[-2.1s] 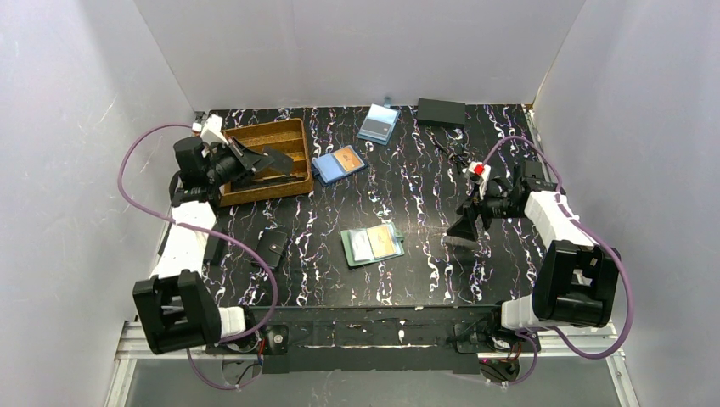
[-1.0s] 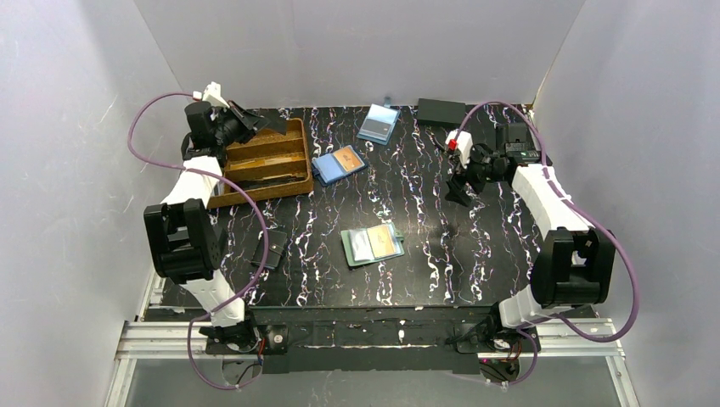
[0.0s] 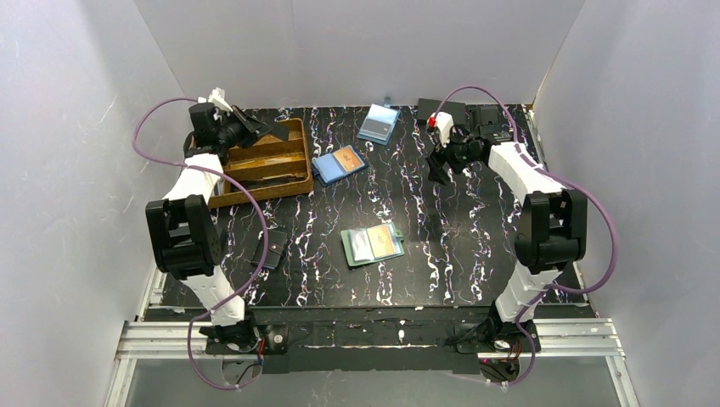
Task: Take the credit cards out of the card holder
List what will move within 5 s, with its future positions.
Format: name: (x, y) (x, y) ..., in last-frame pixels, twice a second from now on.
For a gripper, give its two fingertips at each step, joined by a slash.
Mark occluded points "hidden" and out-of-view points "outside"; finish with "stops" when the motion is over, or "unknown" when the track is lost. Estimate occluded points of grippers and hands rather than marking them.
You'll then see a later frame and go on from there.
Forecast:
black card: (276, 132) (270, 150) (266, 167) (265, 177) (259, 180) (246, 184) (246, 184) hidden (246, 184) stops
left gripper: (270, 127)/(268, 132) (264, 146)/(262, 151) (260, 164)/(258, 168) (260, 174)/(258, 178) (263, 177)/(259, 182) (258, 176)/(247, 189) (265, 176)/(250, 192) (314, 194)/(290, 208) (350, 230)/(325, 238) (381, 244)/(354, 252) (384, 239)/(362, 248)
right gripper: (429, 178)/(447, 183) (423, 175)/(440, 179) (418, 173)/(434, 177) (416, 174)/(433, 178) (420, 182)/(437, 187) (424, 199)/(442, 204) (425, 212)/(448, 214) (425, 223)/(451, 220) (423, 230)/(450, 229) (423, 225)/(450, 228) (402, 217)/(428, 218)

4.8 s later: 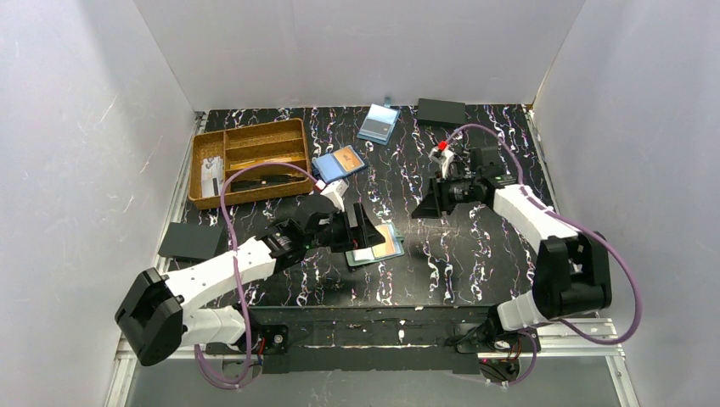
left gripper: (386, 239)/(362, 248) (383, 239)/(362, 248) (380, 239)/(361, 249) (378, 240)/(361, 250) (377, 244)/(361, 253) (379, 244)/(363, 253) (381, 243)/(365, 252) (378, 244)/(363, 252) (370, 246)/(360, 254) stops
right gripper: (411, 216)/(438, 217) (392, 219)/(416, 219) (388, 228)/(409, 226) (385, 232)/(406, 229) (385, 237)/(404, 235) (385, 239)/(401, 237) (381, 241)/(399, 237) (381, 239)/(399, 237) (384, 238)/(401, 236) stops

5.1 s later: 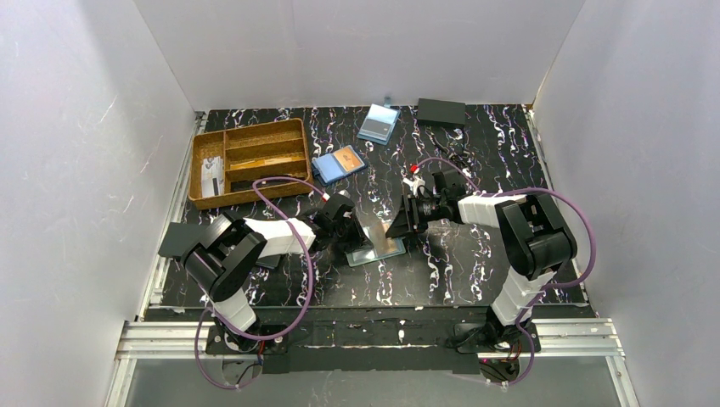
green card holder: (374, 244) (374, 245) (368, 249) (364, 252) (362, 253) (362, 253) (362, 252) (361, 251) (358, 248) (362, 239) (364, 235)
orange credit card: (381, 237) (379, 237) (374, 240) (369, 243) (361, 244) (358, 247) (349, 252) (346, 252) (347, 248) (355, 238) (360, 234)
left gripper: (371, 243)/(363, 250) (371, 246)/(361, 252) (369, 248)/(356, 255) (370, 248)/(351, 257) (367, 243)/(350, 259) (365, 241)/(349, 259) (359, 243)/(342, 260) (352, 253)/(344, 258) (354, 248)/(344, 254) (362, 239)/(351, 246) (367, 235)/(356, 242)
right gripper: (386, 235)/(402, 235) (379, 241)/(397, 238) (374, 248)/(391, 245) (370, 255)/(387, 249) (363, 256)/(380, 250) (358, 261)/(376, 254) (356, 261)/(374, 255) (367, 255)/(381, 249) (368, 251)/(381, 245) (370, 242)/(382, 238) (371, 238)/(383, 235)

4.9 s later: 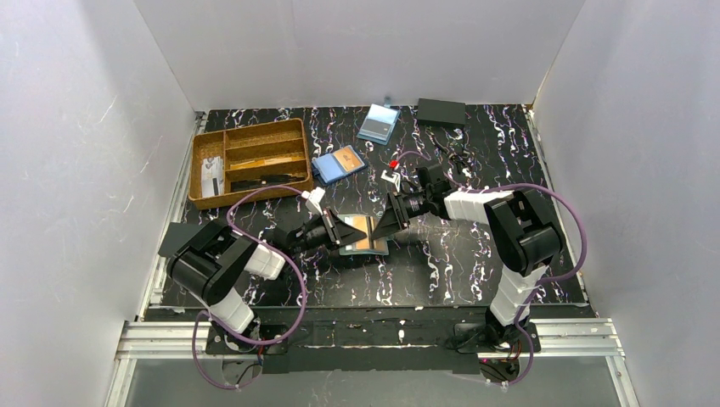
orange credit card: (360, 234) (362, 233) (368, 241) (377, 237) (385, 224) (389, 207) (402, 202) (403, 211) (394, 223) (383, 235) (375, 232)
left gripper: (367, 235)/(356, 242) (368, 234)/(357, 241) (360, 240)/(351, 247) (347, 243)/(340, 251) (333, 222)/(316, 242) (343, 209)/(329, 229) (372, 207)/(364, 231) (387, 211)/(380, 233) (392, 217)/(383, 229) (386, 226)/(380, 231) (378, 223)/(373, 228)
right gripper: (371, 238)/(384, 235) (371, 236)/(380, 234) (375, 243)/(382, 242) (385, 239)/(391, 238) (394, 225)/(398, 226) (398, 205)/(401, 208) (410, 198)/(412, 202) (411, 205)/(413, 210) (402, 218)/(403, 222) (402, 219)/(406, 240) (394, 222)/(395, 250)

